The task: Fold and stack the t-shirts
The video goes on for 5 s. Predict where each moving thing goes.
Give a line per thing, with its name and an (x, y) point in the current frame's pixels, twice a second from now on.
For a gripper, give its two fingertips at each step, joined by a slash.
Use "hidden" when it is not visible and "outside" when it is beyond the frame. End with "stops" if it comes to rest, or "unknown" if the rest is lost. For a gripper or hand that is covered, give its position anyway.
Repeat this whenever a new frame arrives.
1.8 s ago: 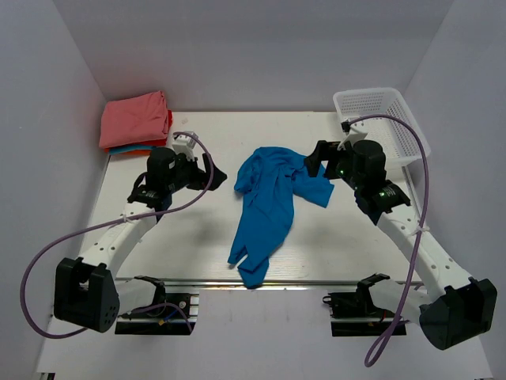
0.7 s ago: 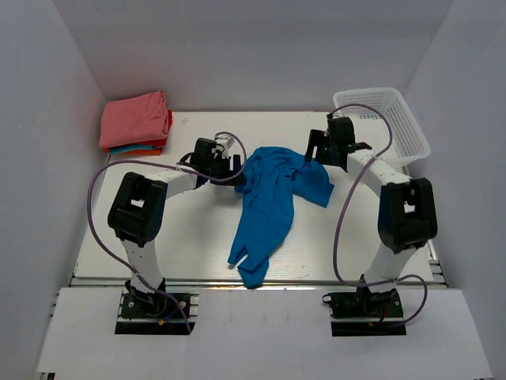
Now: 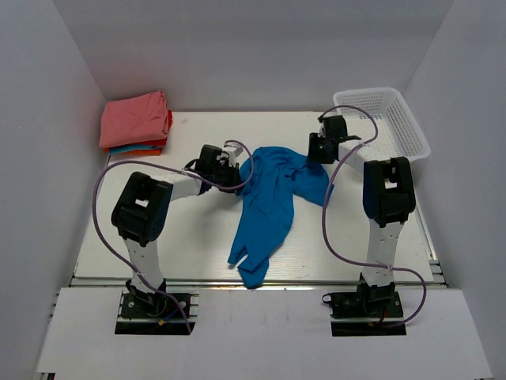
blue t-shirt: (271, 203) (273, 201) (274, 201) (274, 201) (271, 170) (269, 131) (267, 125) (259, 150) (254, 177) (257, 199) (257, 203)
robot's left gripper: (245, 189)/(245, 189) (237, 167)/(247, 171) (240, 184)/(256, 192) (242, 185)/(242, 185) (218, 139)/(218, 139) (171, 97)/(171, 97) (127, 75)/(127, 75) (97, 78)/(97, 78) (102, 86)/(102, 86) (180, 127)/(180, 127) (197, 129)/(197, 129)
robot's right gripper: (308, 161)/(317, 162) (310, 154)/(310, 154) (310, 146)/(310, 146) (312, 151)/(312, 151) (329, 125)/(329, 125) (359, 94)/(359, 94) (383, 78)/(383, 78) (406, 94)/(406, 94) (392, 110)/(392, 110) (331, 133)/(331, 133) (313, 135)/(313, 135)

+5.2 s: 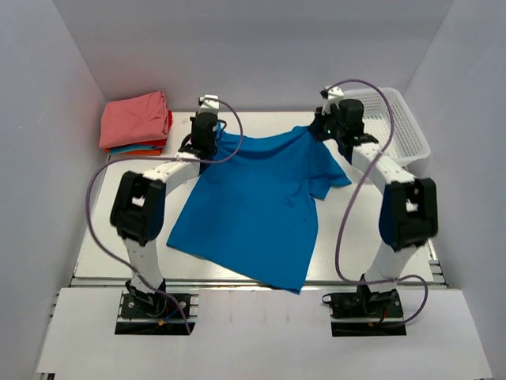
blue t-shirt: (256, 203) (253, 191) (253, 191) (253, 191) (255, 189) (248, 190) stops
robot's left gripper: (198, 127)/(198, 127) (184, 120)/(205, 119) (182, 120)/(206, 118) (202, 202)/(223, 201) (203, 207)/(224, 202) (183, 177)/(204, 171) (188, 154)/(209, 150) (175, 171)/(198, 165) (175, 204)/(197, 197) (176, 210)/(199, 203) (175, 205)/(198, 199)
robot's right gripper: (310, 127)/(310, 127) (300, 123)/(311, 119) (296, 128)/(317, 124) (300, 157)/(321, 159) (304, 166)/(321, 172) (307, 210)/(325, 218) (310, 241)/(331, 248) (296, 180)/(317, 180) (276, 138)/(296, 135) (264, 124)/(282, 118) (260, 125)/(273, 121)

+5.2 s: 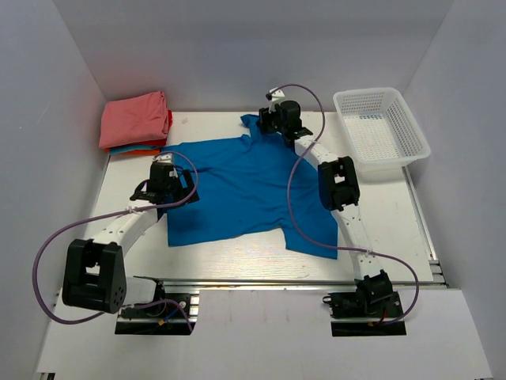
blue t-shirt: (250, 189) (250, 189) (252, 185) (253, 178) (251, 177) (251, 177) (251, 177) (251, 177) (251, 177) (250, 172) (253, 152)
robot's left gripper: (174, 202)/(196, 195) (173, 205)/(196, 198) (174, 204)/(196, 197) (183, 208)/(205, 202) (184, 207)/(205, 202) (170, 217)/(192, 206) (164, 234)/(183, 220) (176, 219)/(176, 219) (178, 220)/(178, 220) (178, 209)/(178, 209) (164, 150)/(164, 150)
robot's right gripper: (257, 123)/(268, 119) (248, 131)/(259, 125) (259, 129)/(259, 129) (271, 93)/(271, 93) (252, 125)/(269, 115) (303, 165)/(328, 164) (323, 212)/(348, 217) (327, 234)/(352, 241) (322, 229)/(335, 232) (325, 215)/(325, 215) (345, 142)/(345, 142)

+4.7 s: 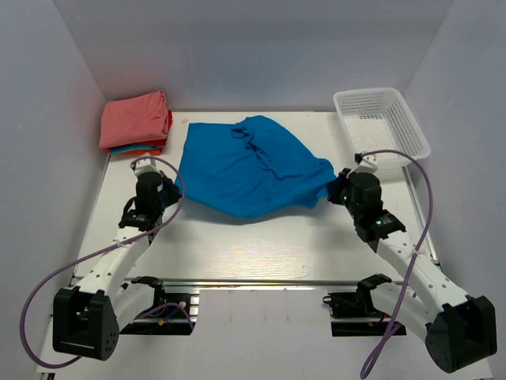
blue t-shirt: (249, 169) (256, 149) (264, 138) (272, 127) (279, 157) (281, 192) (268, 207) (265, 202) (261, 198) (260, 194) (260, 191)
robot's left gripper: (176, 186)/(176, 186) (151, 125)/(151, 125) (108, 75)/(108, 75) (70, 55)/(70, 55) (56, 80)/(56, 80) (70, 109)/(70, 109) (124, 129)/(124, 129) (146, 136)/(146, 136) (160, 133)/(160, 133) (173, 125)/(173, 125) (177, 127)/(177, 127)
robot's right gripper: (329, 183)/(329, 183) (361, 114)/(361, 114) (411, 56)/(411, 56) (468, 47)/(468, 47) (504, 77)/(504, 77) (504, 112)/(504, 112) (399, 112)/(399, 112) (356, 113)/(356, 113) (338, 116)/(338, 116) (328, 109)/(328, 109) (322, 106)/(322, 106)

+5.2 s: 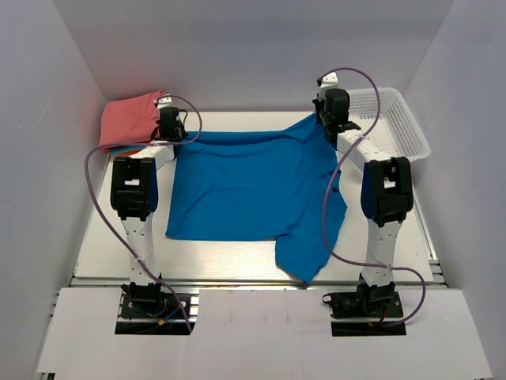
blue t-shirt: (259, 190) (259, 191) (260, 196) (261, 204) (262, 207) (263, 208) (263, 208) (261, 203) (259, 192) stops
robot's left gripper: (176, 130)/(176, 130) (178, 130)/(178, 130) (175, 145)/(175, 145) (173, 156)/(173, 156) (173, 173)/(173, 173) (167, 192)/(180, 185) (174, 167)/(195, 158) (194, 161)/(212, 155) (190, 149)/(208, 143) (179, 150)/(200, 145) (162, 220)/(183, 207)
robot's right gripper: (324, 110)/(324, 110) (324, 116)/(324, 116) (331, 126)/(331, 126) (330, 160)/(330, 160) (330, 183)/(330, 183) (331, 205)/(342, 211) (317, 164)/(337, 173) (306, 162)/(325, 170) (302, 150)/(321, 157) (293, 144)/(315, 142) (285, 226)/(306, 220)

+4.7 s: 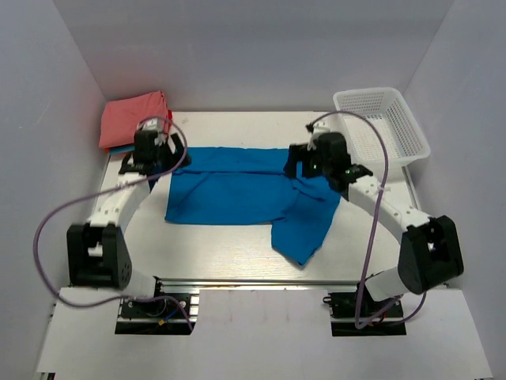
blue t-shirt: (259, 192) (259, 192) (259, 192) (260, 194) (259, 193) (257, 193) (257, 188) (255, 183) (254, 179) (252, 175) (251, 173)
robot's left gripper: (167, 168)/(189, 159) (162, 234)/(182, 221) (168, 226)/(178, 219) (173, 223)/(173, 223) (167, 223)/(167, 223) (177, 214)/(177, 214) (174, 189)/(174, 189) (170, 177)/(170, 177) (172, 164)/(172, 164) (175, 157)/(175, 157) (163, 155)/(181, 143)
robot's right gripper: (285, 168)/(307, 165) (293, 242)/(314, 237) (299, 259)/(317, 258) (306, 265)/(306, 265) (317, 270)/(317, 270) (307, 234)/(307, 234) (306, 202)/(306, 202) (311, 178)/(311, 178) (309, 165)/(309, 165) (310, 155)/(310, 155) (297, 136)/(316, 141)

